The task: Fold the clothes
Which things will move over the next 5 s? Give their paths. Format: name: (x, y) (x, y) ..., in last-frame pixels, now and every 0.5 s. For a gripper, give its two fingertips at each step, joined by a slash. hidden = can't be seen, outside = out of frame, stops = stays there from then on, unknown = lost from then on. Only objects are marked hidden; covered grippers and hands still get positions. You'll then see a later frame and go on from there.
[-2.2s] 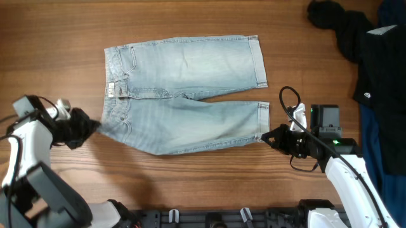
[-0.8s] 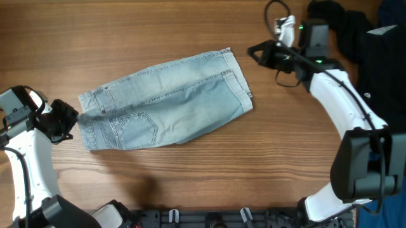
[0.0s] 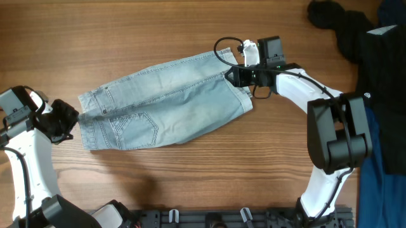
light blue denim shorts: (167, 104) (167, 104) (167, 104) (167, 104) (167, 104) (167, 104) (166, 101) (165, 94) (163, 96) (165, 96) (176, 96)
robot's left gripper: (76, 115)/(76, 115) (76, 115)/(76, 115) (76, 115)/(76, 115) (76, 115)/(76, 115) (77, 114)/(77, 114) (77, 114)/(77, 113) (76, 111)/(76, 111) (64, 94)/(65, 94) (59, 106)/(76, 84) (86, 113)/(98, 95) (99, 117)/(123, 103)
robot's right gripper: (226, 76)/(236, 74) (232, 66)/(232, 66) (225, 74)/(236, 72) (226, 81)/(228, 80) (236, 59)/(236, 59) (220, 80)/(229, 78) (236, 62)/(236, 62) (238, 54)/(238, 54) (221, 58)/(239, 56) (229, 87)/(251, 87) (241, 98)/(241, 98)

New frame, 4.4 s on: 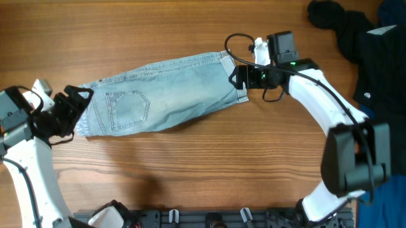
light blue denim shorts: (163, 96) (174, 96) (182, 96) (169, 99) (165, 106) (163, 106) (161, 106) (160, 108) (159, 110) (159, 110) (174, 111)
robot's left gripper: (80, 111)/(92, 91) (100, 116)/(123, 102) (97, 117)/(121, 102) (97, 116)/(121, 102) (97, 116)/(121, 102) (96, 117)/(122, 102) (96, 117)/(122, 102) (97, 118)/(123, 103) (87, 129)/(104, 107) (92, 122)/(106, 102) (124, 109)/(125, 108)
robot's right gripper: (230, 79)/(253, 78) (237, 98)/(238, 98) (259, 76)/(260, 76) (193, 106)/(194, 105) (180, 106)/(196, 95) (197, 111)/(197, 111) (171, 133)/(174, 131) (179, 115)/(179, 115) (166, 109)/(182, 104) (188, 97)/(206, 87) (190, 94)/(207, 86)

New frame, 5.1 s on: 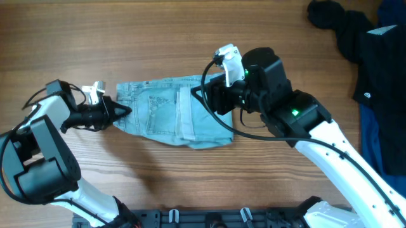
light blue denim shorts: (178, 111) (181, 113) (185, 116) (188, 118) (188, 118) (189, 118) (190, 118) (189, 118) (188, 119) (193, 117) (152, 96)
robot's left gripper: (130, 110)/(130, 110) (128, 86)/(129, 86) (188, 110)/(191, 110) (217, 125)/(226, 125) (158, 84)/(158, 84) (147, 95)/(150, 93) (165, 118)/(165, 117) (166, 121)/(170, 119) (128, 122)/(151, 104) (164, 132)/(184, 119) (162, 111)/(163, 110)
robot's right gripper: (193, 91)/(210, 82) (213, 83)/(236, 79) (242, 75)/(265, 78) (243, 75)/(267, 78) (219, 105)/(219, 105) (204, 134)/(205, 133) (199, 96)/(200, 95) (196, 111)/(197, 111) (204, 89)/(223, 80) (214, 93)/(239, 81) (215, 94)/(241, 81)

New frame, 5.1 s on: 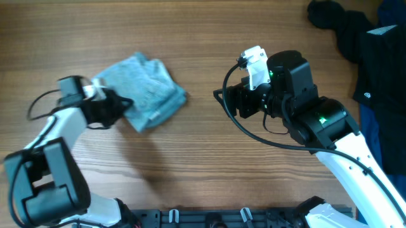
light blue denim shorts: (141, 91) (63, 85) (74, 79) stops
robot's left gripper: (133, 104)/(134, 103) (63, 101)/(63, 100) (87, 118)/(85, 100) (110, 90)/(143, 88) (127, 79)/(164, 85) (127, 80)/(164, 85) (127, 80)/(164, 85) (127, 80)/(164, 85) (127, 80)/(164, 85) (94, 100)/(132, 101) (106, 119)/(140, 122)
robot's right gripper: (215, 94)/(241, 81) (216, 97)/(242, 86) (216, 96)/(242, 85) (240, 57)/(273, 56) (253, 58)/(285, 61) (262, 66)/(300, 51) (269, 127)/(303, 113) (261, 134)/(291, 121) stops

